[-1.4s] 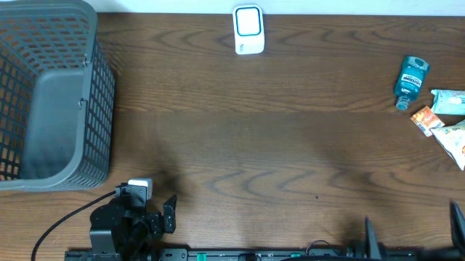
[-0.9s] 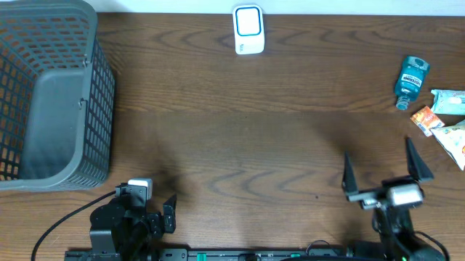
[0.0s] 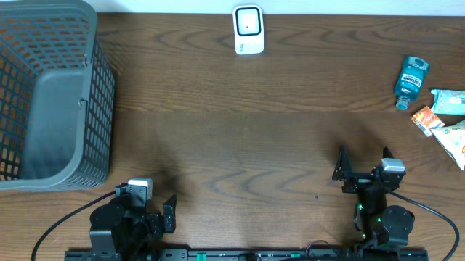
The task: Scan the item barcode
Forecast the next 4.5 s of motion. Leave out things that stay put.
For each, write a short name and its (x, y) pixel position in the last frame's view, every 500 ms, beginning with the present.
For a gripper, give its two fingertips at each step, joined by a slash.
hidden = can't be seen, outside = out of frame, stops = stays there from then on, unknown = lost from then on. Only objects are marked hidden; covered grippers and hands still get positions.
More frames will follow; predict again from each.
robot's left gripper: (139, 194)/(175, 197) (139, 194)/(175, 197) (137, 163)/(175, 170) (141, 145)/(178, 154) stops

